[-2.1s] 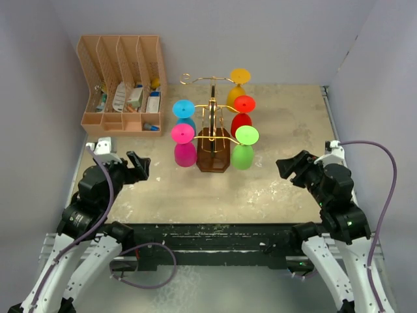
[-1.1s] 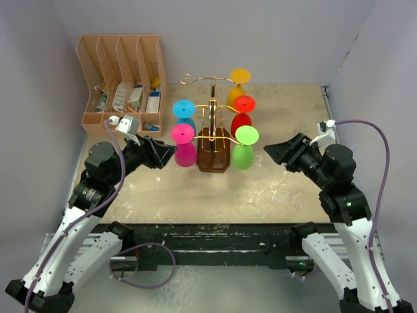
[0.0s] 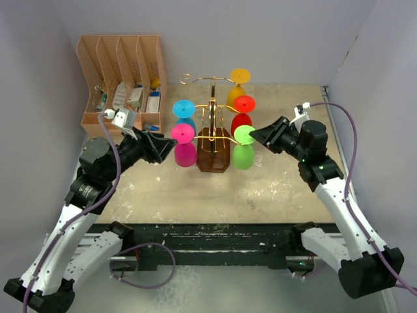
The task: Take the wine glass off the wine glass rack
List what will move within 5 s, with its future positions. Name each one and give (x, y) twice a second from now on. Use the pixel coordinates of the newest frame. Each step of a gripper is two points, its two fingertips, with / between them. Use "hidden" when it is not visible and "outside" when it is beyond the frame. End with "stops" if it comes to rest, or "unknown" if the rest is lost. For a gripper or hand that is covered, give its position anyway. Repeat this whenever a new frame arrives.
green wine glass: (244, 148) (244, 142) (243, 142) (246, 143) (240, 134) (235, 125) (241, 115) (265, 105) (271, 99) (268, 95) (264, 91)
robot's left gripper: (164, 135)/(176, 140) (163, 136)/(175, 141) (163, 136)/(175, 140) (163, 136)/(175, 140) (163, 136)/(175, 140) (164, 135)/(178, 141) (171, 135)/(185, 139) (178, 136)/(190, 138) (185, 144)/(193, 144) (184, 151)/(192, 151) (179, 158)/(188, 160)
robot's right gripper: (251, 133)/(255, 136) (251, 133)/(251, 133) (249, 134)/(249, 134) (255, 138)/(255, 138) (249, 137)/(249, 137) (246, 123)/(246, 123) (244, 113)/(244, 113) (265, 100)/(265, 100) (279, 124)/(279, 124) (275, 135)/(275, 135) (264, 113)/(264, 113)

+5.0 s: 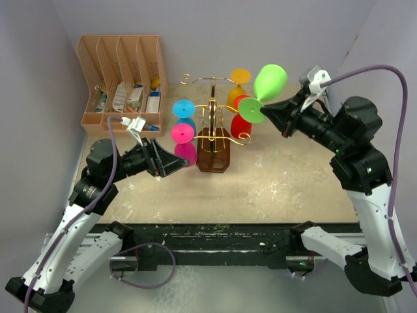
green wine glass: (264, 91) (254, 76) (253, 78) (242, 99) (235, 118) (227, 121) (216, 126) (210, 129) (211, 136) (213, 141) (214, 145)
robot's left gripper: (179, 158)/(188, 161) (177, 161)/(185, 161) (176, 160)/(184, 156) (175, 155)/(183, 151) (180, 157)/(186, 150) (185, 160)/(190, 150) (186, 159)/(190, 149) (188, 158)/(191, 152) (192, 157)/(192, 157) (194, 159)/(194, 159) (195, 158)/(195, 158)
robot's right gripper: (261, 106)/(261, 106) (252, 90)/(252, 90) (241, 104)/(241, 104) (223, 136)/(223, 136) (219, 153)/(219, 153) (211, 156)/(211, 156) (203, 162)/(203, 162) (195, 166)/(195, 166) (194, 169)/(194, 169) (188, 181)/(195, 168) (213, 168)/(229, 150)

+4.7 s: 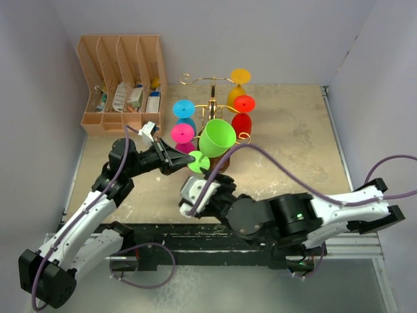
green wine glass: (214, 142) (214, 147) (213, 151) (213, 152) (230, 124) (257, 84) (279, 92) (293, 107) (294, 113) stops
robot's left gripper: (194, 158)/(194, 158) (195, 158)/(195, 158) (192, 162)/(192, 162) (192, 163)/(192, 163) (191, 164)/(194, 158) (186, 162)/(192, 156) (172, 162)/(181, 160) (166, 171)/(177, 168) (165, 171)/(176, 168) (166, 171)/(176, 168) (158, 166)/(169, 162)
robot's right gripper: (188, 183)/(199, 167) (215, 170)/(233, 150) (207, 164)/(225, 146) (201, 164)/(216, 148) (210, 147)/(210, 147) (255, 82)/(255, 82) (299, 68)/(299, 68) (288, 98)/(288, 98) (286, 108)/(288, 109) (287, 99)/(297, 101) (256, 84)/(265, 83)

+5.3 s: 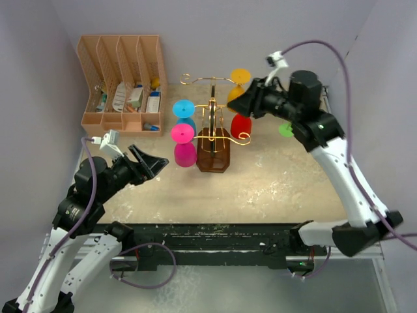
pink wine glass: (184, 145) (184, 145) (184, 145) (184, 143) (184, 138) (186, 137) (185, 139) (184, 139) (183, 140) (183, 144) (193, 134)
robot's right gripper: (229, 104)/(235, 102) (197, 131)/(202, 130) (190, 134)/(195, 133) (187, 131)/(189, 131) (186, 131)/(186, 131) (191, 129)/(191, 129) (190, 129)/(190, 129) (190, 130)/(190, 130) (188, 132)/(188, 132) (189, 137)/(189, 137) (200, 128)/(200, 128)

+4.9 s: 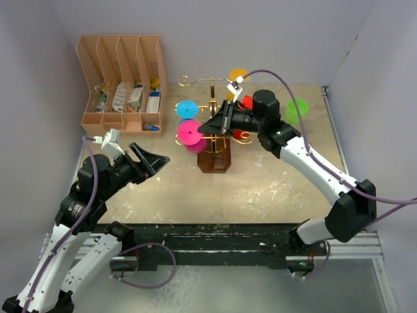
pink wine glass: (193, 136) (196, 120) (225, 97) (241, 107) (225, 120) (219, 127) (213, 130) (208, 133) (205, 141) (200, 145) (207, 152)
robot's left gripper: (157, 164)/(168, 158) (158, 164)/(168, 157) (164, 159)/(173, 151) (170, 155)/(177, 148) (177, 156)/(184, 148) (179, 153)/(182, 145) (183, 155)/(184, 146) (186, 156)/(186, 152) (187, 157)/(187, 157) (188, 157)/(188, 157) (191, 163)/(191, 163)
robot's right gripper: (199, 129)/(199, 129) (202, 114)/(202, 114) (230, 106)/(230, 106) (238, 125)/(238, 125) (208, 158)/(208, 158) (209, 164)/(209, 164) (200, 167)/(200, 167) (195, 169)/(195, 169) (194, 172)/(194, 172) (207, 180)/(212, 175) (243, 154)/(259, 145)

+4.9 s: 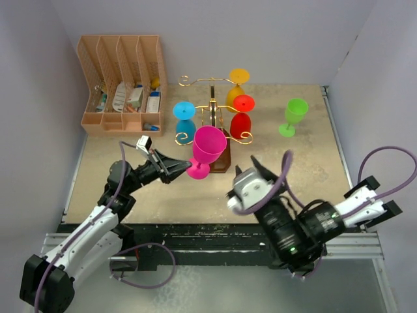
pink wine glass: (207, 149) (206, 162) (206, 166) (209, 168) (212, 168) (213, 167) (219, 156) (252, 99) (305, 59) (329, 64) (329, 76)
robot's left gripper: (191, 163)/(191, 163) (189, 166)/(189, 166) (188, 169)/(188, 169) (189, 170)/(189, 170) (193, 170)/(193, 170) (194, 169)/(194, 169) (194, 167)/(194, 165) (192, 163)/(193, 160) (189, 166)/(192, 164) (187, 169)/(190, 168) (186, 170)/(189, 170)
robot's right gripper: (237, 162)/(250, 154) (260, 117)/(286, 108) (266, 38)/(296, 36) (234, 93)/(248, 85) (230, 152)/(240, 143) (228, 159)/(235, 152) (231, 151)/(231, 151) (274, 87)/(274, 87) (325, 59)/(325, 59) (343, 79)/(343, 79) (343, 93)/(343, 93)

